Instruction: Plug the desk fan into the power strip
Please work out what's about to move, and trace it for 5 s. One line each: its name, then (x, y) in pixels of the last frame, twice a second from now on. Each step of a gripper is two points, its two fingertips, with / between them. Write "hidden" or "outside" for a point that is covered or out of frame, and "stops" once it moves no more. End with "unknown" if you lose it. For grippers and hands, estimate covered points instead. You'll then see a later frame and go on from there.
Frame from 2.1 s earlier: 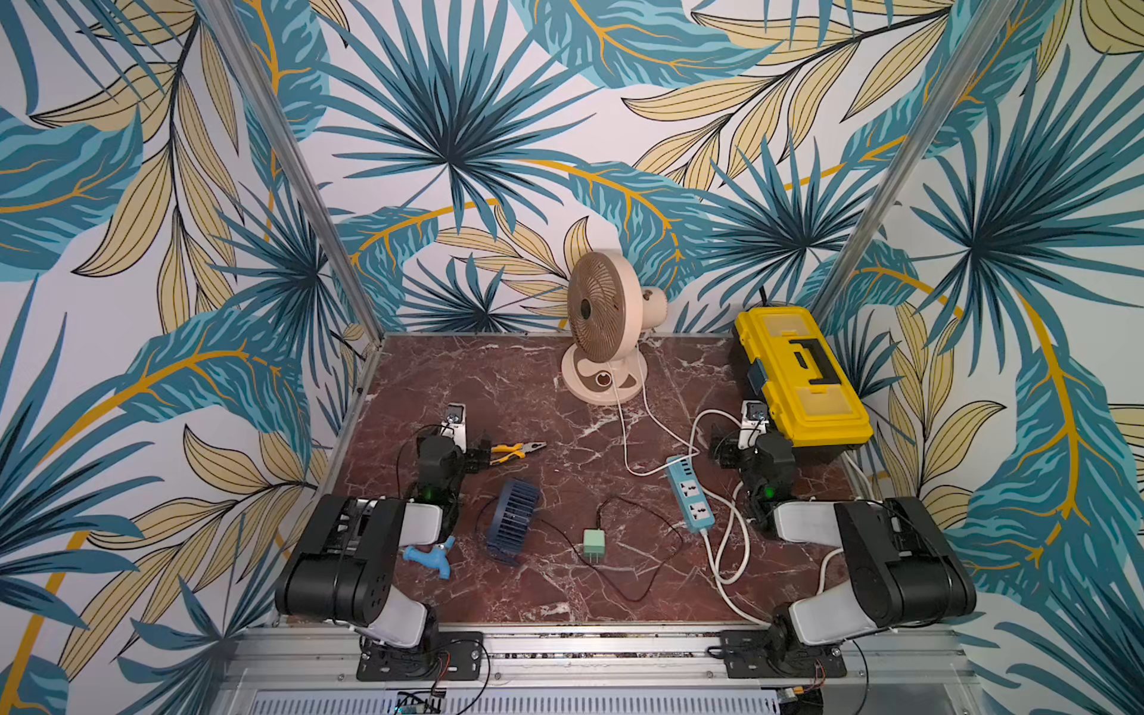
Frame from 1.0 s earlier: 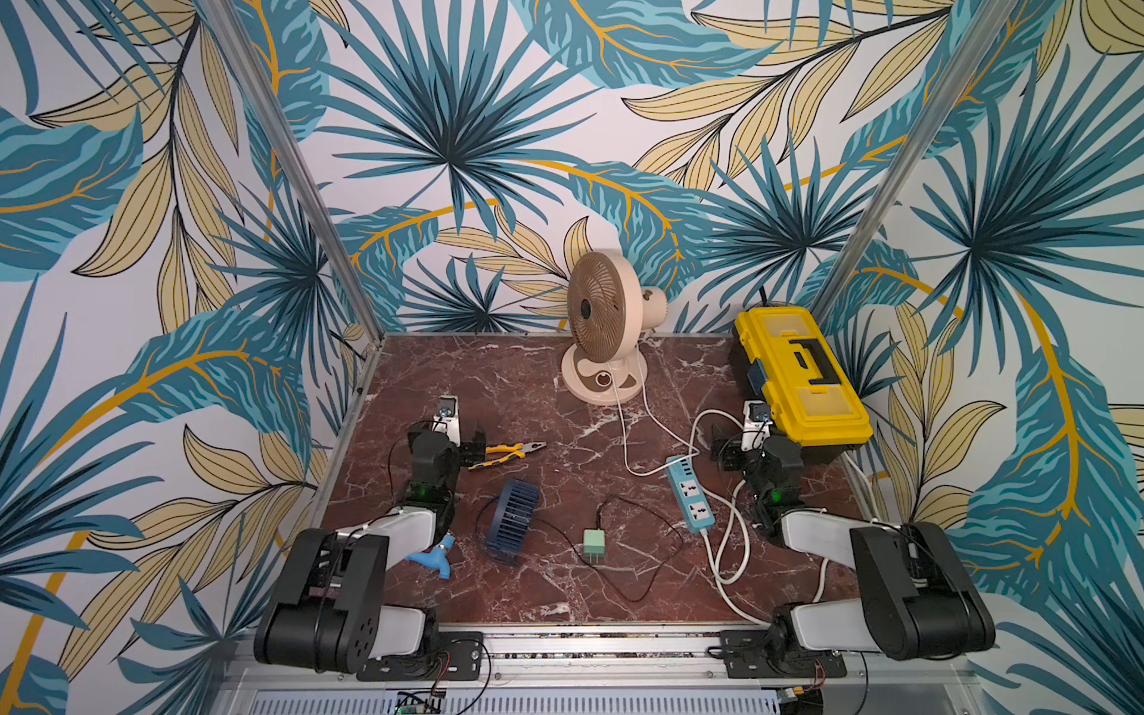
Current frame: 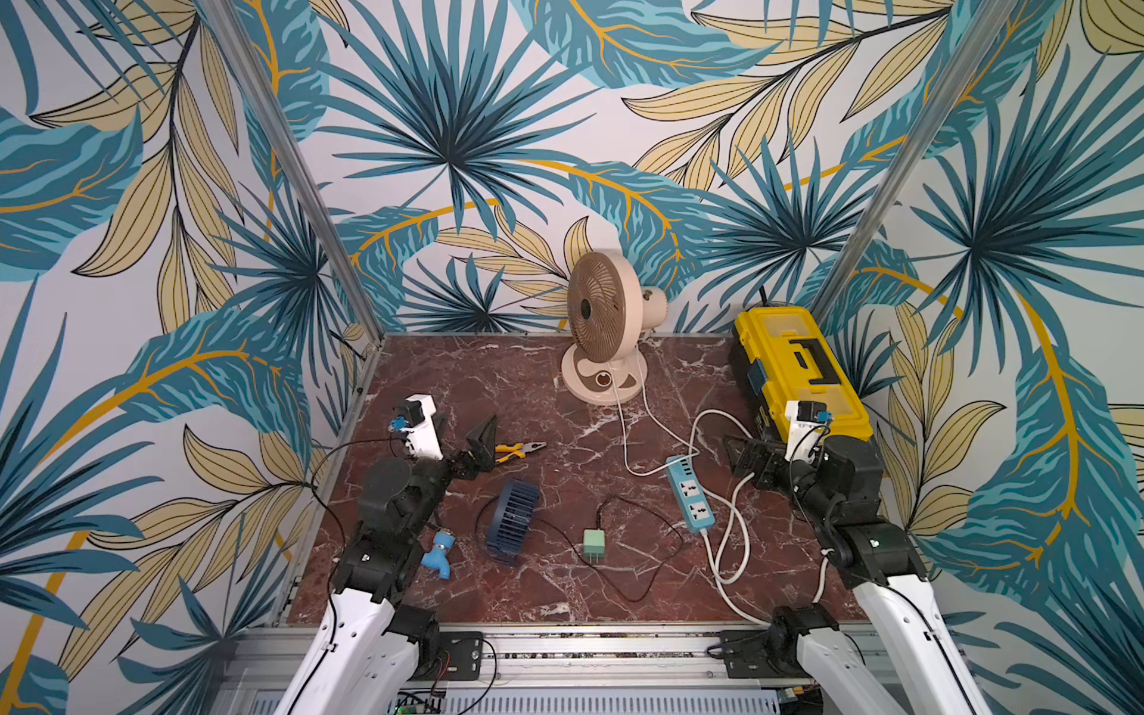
robot's left gripper: (449, 415)/(494, 416) (476, 436)/(511, 432) (536, 435)/(576, 447) (617, 452)/(646, 474) (655, 443)/(682, 470) (673, 450)/(693, 475) (688, 457)/(690, 460) (689, 438)/(690, 439) (660, 409)/(661, 410) (660, 377)/(660, 377) (654, 373)/(655, 373)
robot's right gripper: (725, 436)/(764, 441) (712, 455)/(748, 464) (706, 457)/(740, 468) (721, 463)/(759, 478) (730, 464)/(771, 482) (730, 465)/(771, 483) (730, 465)/(771, 483) (727, 467)/(768, 485) (711, 465)/(744, 477) (681, 431)/(711, 432) (655, 386)/(682, 383)

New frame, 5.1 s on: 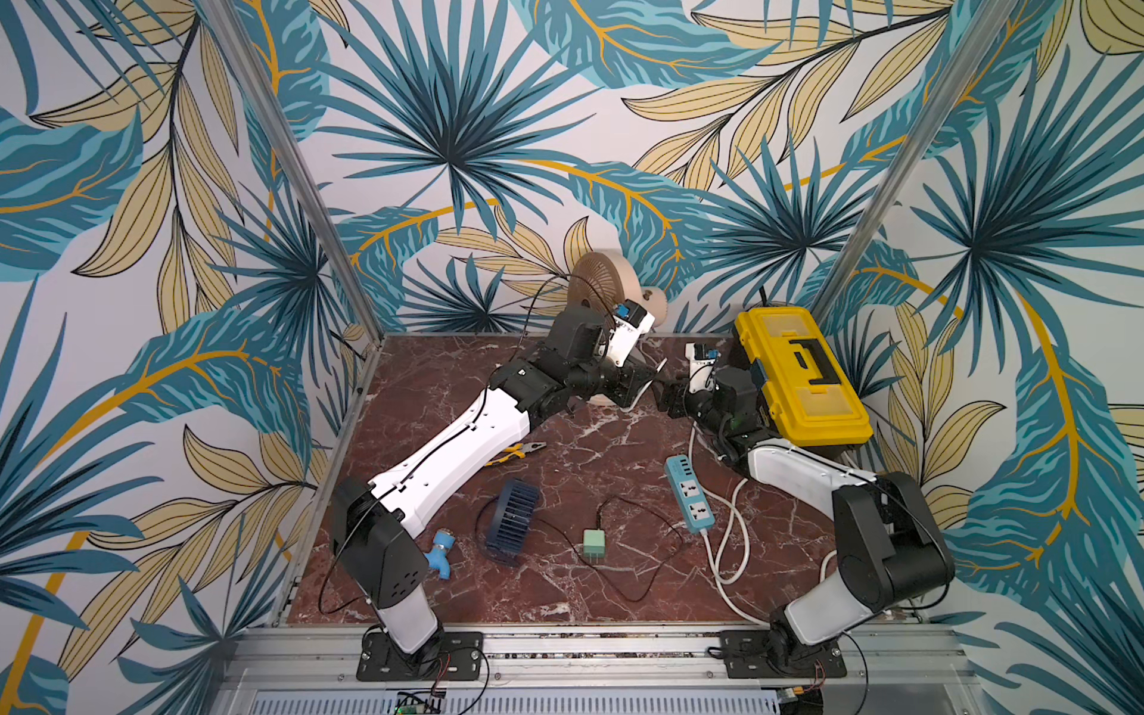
robot's left gripper: (654, 373)/(655, 374) (644, 368)/(645, 369) (628, 358)/(628, 359) (641, 367)/(642, 368) (651, 379)/(651, 380) (633, 369)/(635, 370) (622, 412)/(652, 429) (604, 433)/(639, 453) (617, 440)/(638, 452) (627, 447)/(639, 455) (632, 424)/(634, 425)
robot's right gripper: (652, 380)/(677, 376) (644, 363)/(652, 362) (676, 340)/(676, 340) (640, 381)/(677, 368) (640, 361)/(656, 355) (669, 346)/(669, 346) (672, 380)/(709, 375) (700, 405)/(745, 412) (703, 416)/(747, 424) stops

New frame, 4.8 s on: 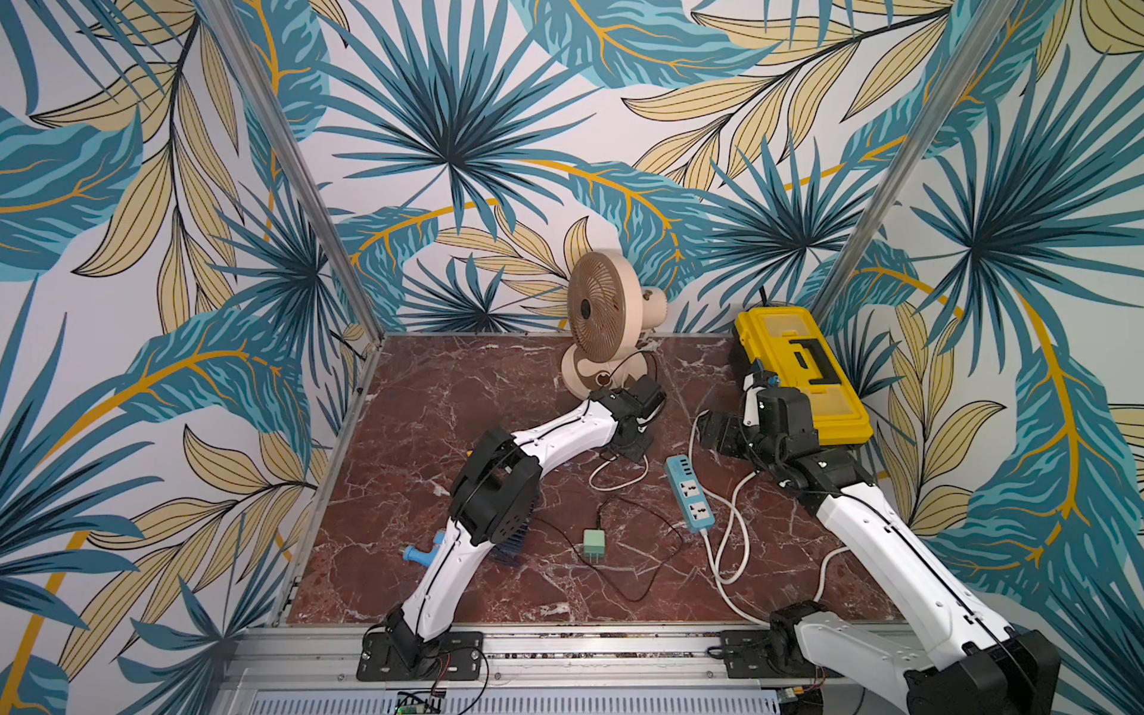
white fan plug: hidden hidden (638, 418) (658, 454) (647, 429) (667, 440) (665, 429) (668, 429) (683, 438) (692, 446) (690, 459)
robot's left gripper: (630, 447)/(631, 448) (635, 392)/(636, 393) (649, 379)/(650, 380) (672, 361)/(673, 362) (678, 356)/(679, 357) (681, 355)/(682, 356) (682, 355)/(683, 357) (676, 355)/(677, 356) (652, 339)/(653, 340) (646, 346)/(668, 357) (633, 349)/(670, 365)
robot's right gripper: (700, 420)/(743, 429) (696, 423)/(738, 431) (677, 423)/(708, 420) (660, 425)/(687, 417) (659, 428)/(686, 420) (656, 434)/(678, 427) (656, 427)/(663, 425) (661, 424)/(666, 423) (677, 435)/(682, 434) (688, 437)/(692, 436) (685, 453)/(689, 453)

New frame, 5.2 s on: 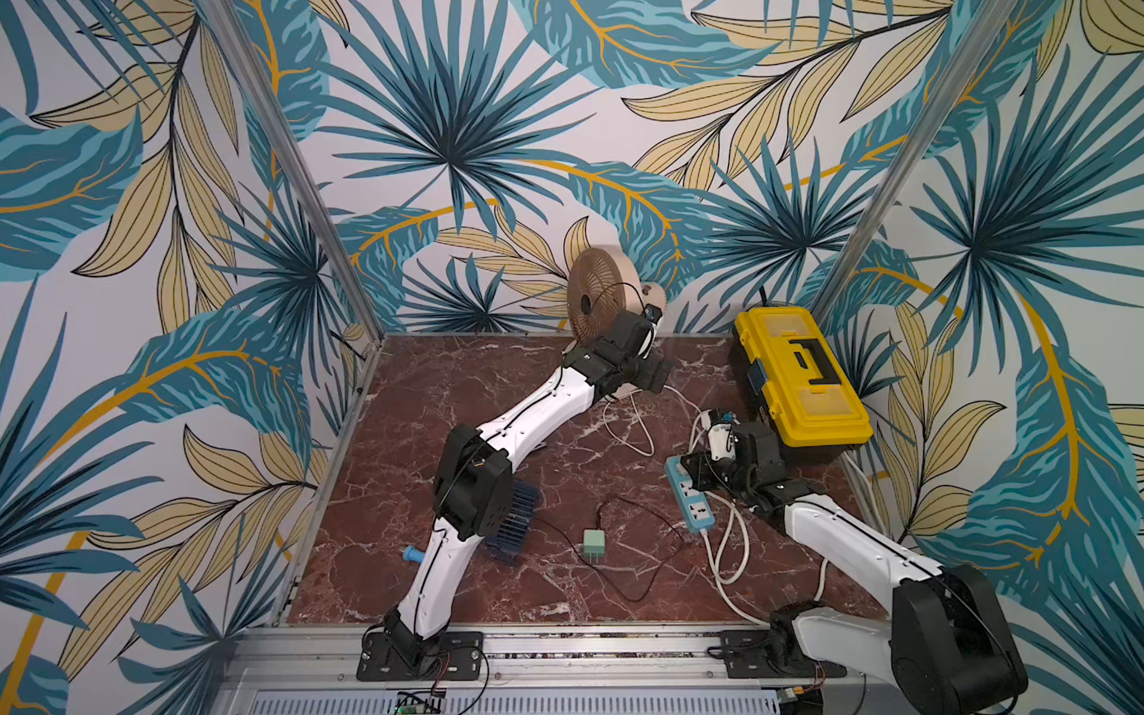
robot's left gripper: (627, 352)/(665, 368) (606, 384)/(645, 397) (609, 415)/(646, 426) (632, 450)/(667, 457) (607, 452)/(637, 451) (604, 443)/(634, 442) (622, 458)/(649, 458) (650, 492)/(680, 493) (661, 477)/(676, 477) (662, 449)/(667, 449) (630, 440)/(643, 440)
robot's right gripper: (683, 459)/(687, 459) (679, 473)/(683, 472) (683, 475)/(688, 474) (683, 474)/(688, 473) (682, 473)/(688, 473) (671, 460)/(675, 460) (692, 454)/(697, 454) (723, 465)/(729, 466) (729, 466)/(734, 467) (713, 463)/(718, 464) (696, 462)/(701, 462)

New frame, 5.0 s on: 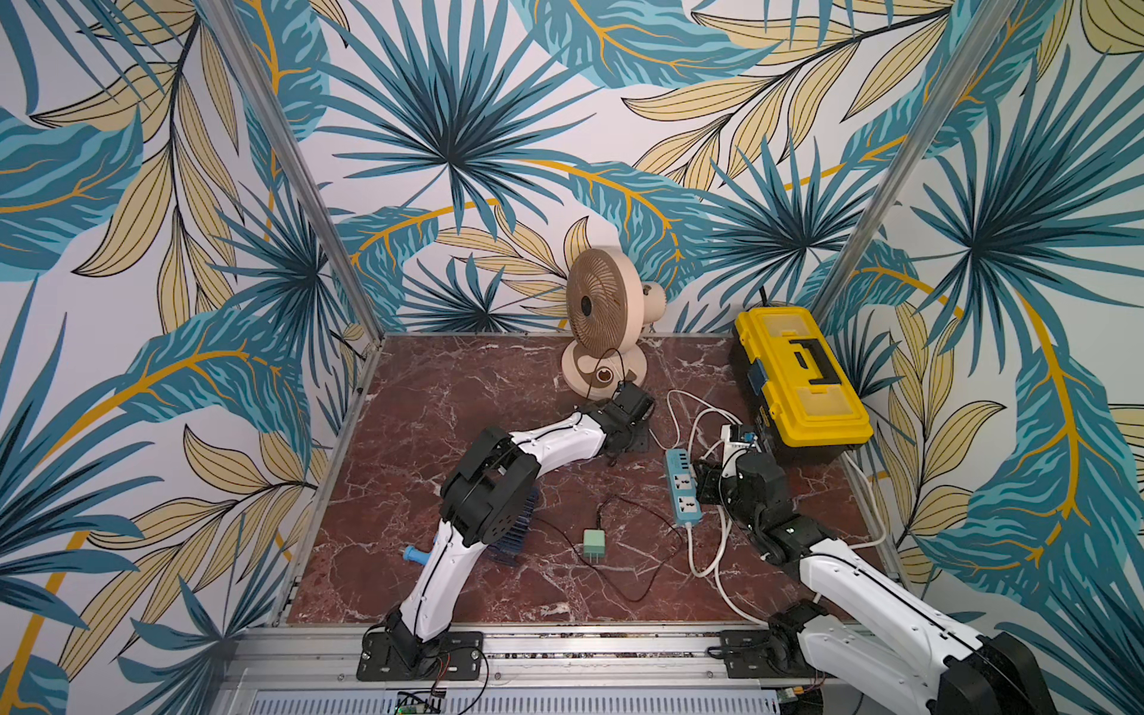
white fan plug: (703, 475) (695, 481) (687, 479) (686, 483) hidden hidden hidden (660, 461) stops
blue power strip: (683, 486) (683, 486) (683, 486) (685, 489) (678, 486) (668, 476) stops
robot's left gripper: (630, 440)/(643, 440) (620, 443)/(634, 443) (611, 450)/(628, 450) (610, 449)/(628, 450) (610, 449)/(628, 450) (605, 447)/(623, 448) (597, 446)/(619, 447) (590, 450)/(617, 452) (575, 464)/(608, 466) (572, 487)/(609, 495) (572, 499)/(607, 509)
robot's right gripper: (696, 462)/(701, 462) (692, 470)/(697, 470) (683, 469)/(688, 469) (683, 475)/(688, 475) (673, 477)/(678, 477) (660, 464)/(665, 464) (659, 454)/(664, 454) (652, 459)/(676, 456) (664, 460)/(695, 457) (695, 504)/(713, 507) (717, 498)/(729, 503)

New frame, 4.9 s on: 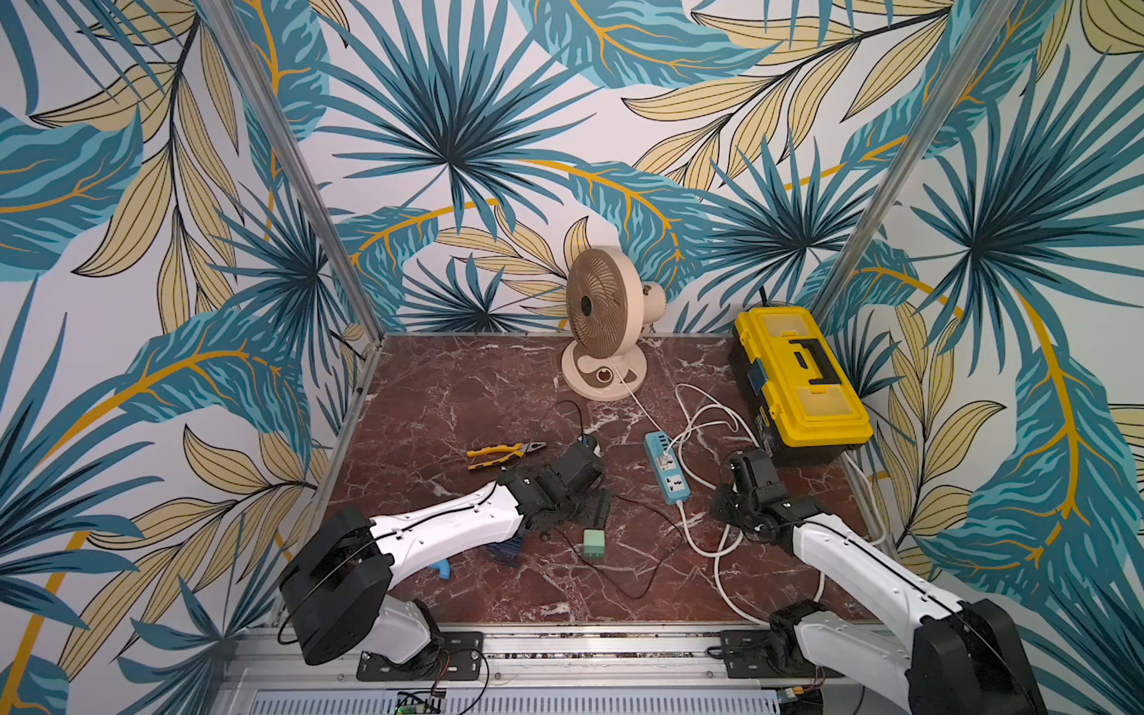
robot's left gripper: (572, 495)/(608, 506) (568, 517)/(603, 530) (571, 521)/(614, 542) (578, 535)/(609, 550) (581, 545)/(606, 556) (584, 542)/(604, 551) (599, 506)/(617, 519) (634, 463)/(650, 481) (653, 456)/(665, 478) stops
robot's right gripper: (714, 500)/(726, 504) (712, 472)/(739, 483) (703, 467)/(738, 481) (693, 475)/(725, 487) (690, 474)/(719, 485) (683, 478)/(712, 489) (679, 461)/(703, 469) (679, 435)/(700, 441) (681, 433)/(697, 438) (673, 447)/(682, 450) (669, 454)/(675, 455)

